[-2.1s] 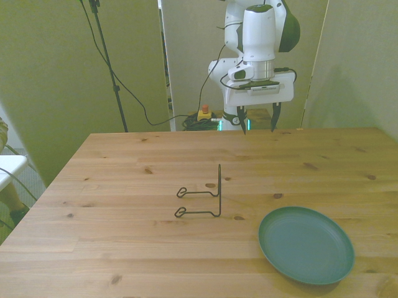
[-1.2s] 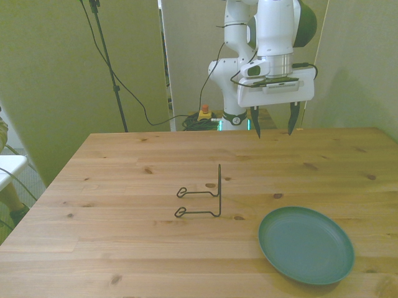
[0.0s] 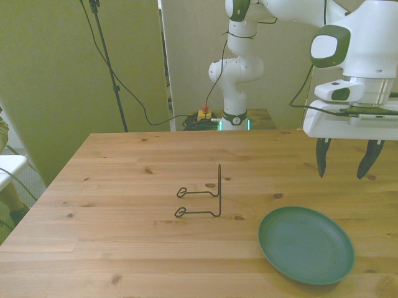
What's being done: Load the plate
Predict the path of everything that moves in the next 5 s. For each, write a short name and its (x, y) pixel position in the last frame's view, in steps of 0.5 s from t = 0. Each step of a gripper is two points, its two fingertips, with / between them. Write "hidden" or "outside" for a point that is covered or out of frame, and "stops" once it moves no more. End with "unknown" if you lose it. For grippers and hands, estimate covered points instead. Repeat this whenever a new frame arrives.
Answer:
teal plate: (306, 245) (306, 245) (306, 245) (306, 245) (306, 245) (306, 245) (306, 245) (304, 246) (300, 244) (288, 235) (292, 228)
robot gripper: (322, 178)/(359, 179) (329, 201)/(368, 205) (328, 214)/(366, 220) (325, 221)/(363, 228) (322, 225)/(359, 233) (319, 227)/(355, 235) (315, 228)/(351, 238) (316, 231)/(345, 237) (317, 234)/(338, 236) (321, 238)/(330, 238) (330, 229)/(336, 228)

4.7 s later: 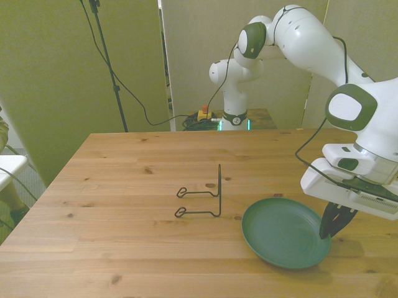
teal plate: (286, 233) (297, 225) (313, 192) (332, 143) (313, 121) (282, 108) (248, 99) (224, 105) (207, 110) (197, 123) (201, 136)
robot gripper: (322, 238)/(328, 238) (335, 223)/(340, 222) (349, 182)/(354, 179) (363, 122)/(369, 119) (339, 98)/(343, 94) (305, 83)/(309, 78) (269, 72)/(272, 67) (242, 75)/(246, 71) (221, 78)/(227, 75) (208, 89)/(214, 86) (210, 101)/(216, 98)

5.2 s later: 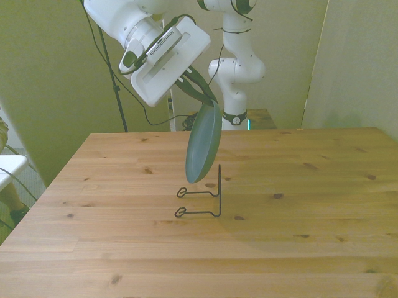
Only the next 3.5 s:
teal plate: (203, 141) (203, 145) (197, 152) (198, 157) (199, 163) (201, 167) (202, 171) (202, 173)
robot gripper: (213, 106)/(218, 104) (211, 110)/(216, 107) (201, 117)/(206, 115) (202, 121)/(208, 119) (202, 128)/(207, 126) (203, 132)/(209, 130) (205, 135)/(211, 134) (205, 138)/(210, 136)

